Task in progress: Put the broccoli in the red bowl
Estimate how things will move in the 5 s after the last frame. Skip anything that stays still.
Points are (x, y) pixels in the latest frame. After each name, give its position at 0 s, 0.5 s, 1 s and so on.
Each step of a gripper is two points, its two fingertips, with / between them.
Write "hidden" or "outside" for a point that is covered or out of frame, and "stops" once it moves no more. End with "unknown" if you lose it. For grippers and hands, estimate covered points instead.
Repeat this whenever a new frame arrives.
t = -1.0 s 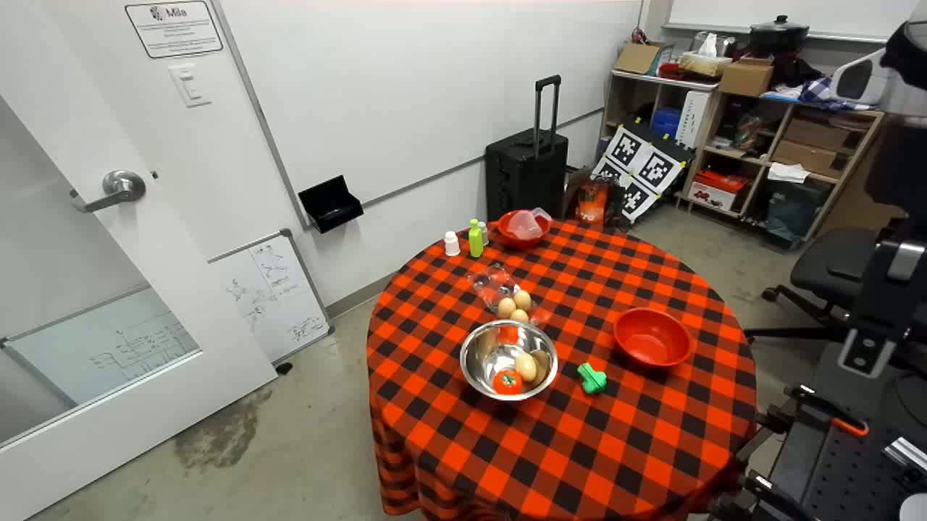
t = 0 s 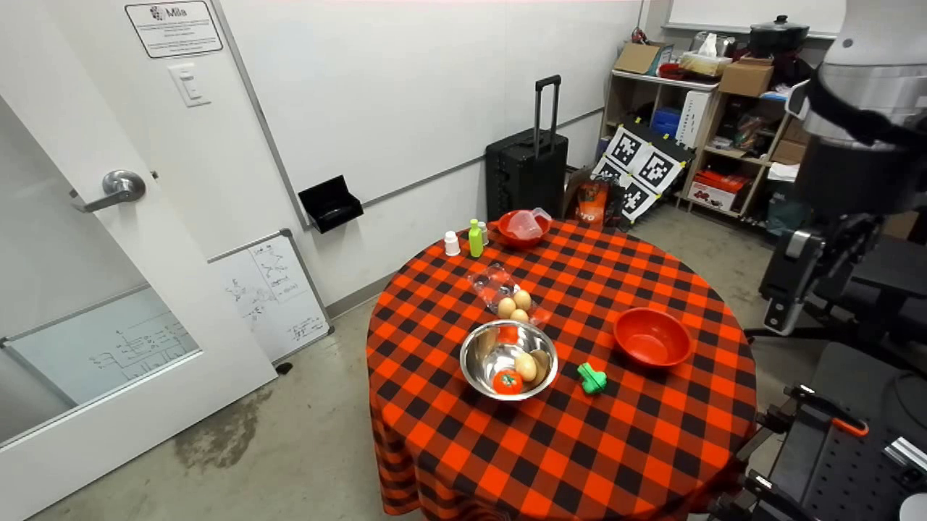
green toy broccoli: (592, 378) (592, 378) (592, 378) (592, 378) (592, 378) (592, 378) (592, 378) (593, 378) (594, 377) (603, 369) (626, 349)
gripper: (823, 289)/(776, 322) (727, 310)/(685, 339) (678, 331)/(647, 361) (645, 337)/(616, 365) (633, 355)/(608, 383) (620, 365)/(595, 391) (611, 366)/(586, 389) (599, 366)/(582, 382) (594, 370)/(587, 376) (593, 359)/(586, 365) (613, 317)/(606, 323)

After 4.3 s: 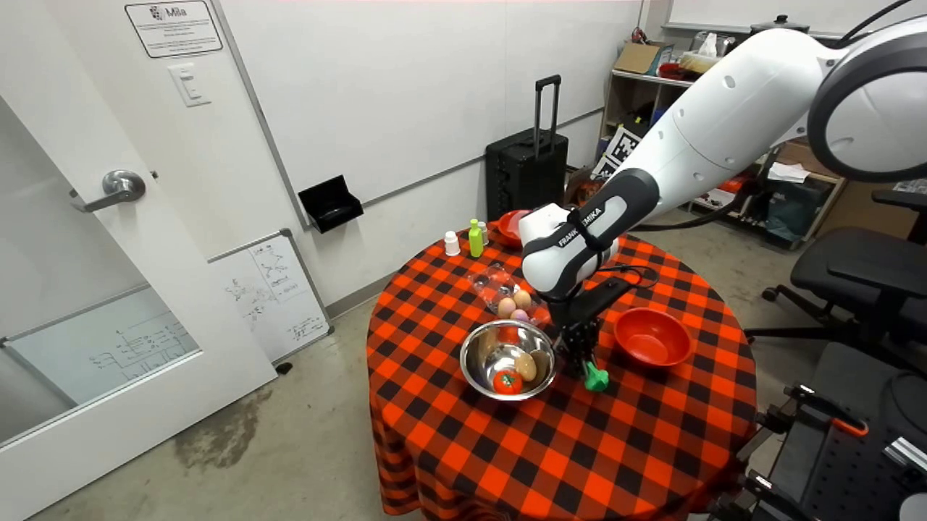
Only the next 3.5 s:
green toy broccoli: (595, 376) (618, 356) (641, 335) (658, 322) (653, 341) (645, 344) stops
gripper: (593, 367)/(587, 373) (601, 331)/(594, 337) (646, 304)/(637, 308) (659, 314)/(650, 317) (653, 338)/(644, 340) (655, 344)/(644, 346) (664, 336)/(632, 340) (682, 330)/(641, 334)

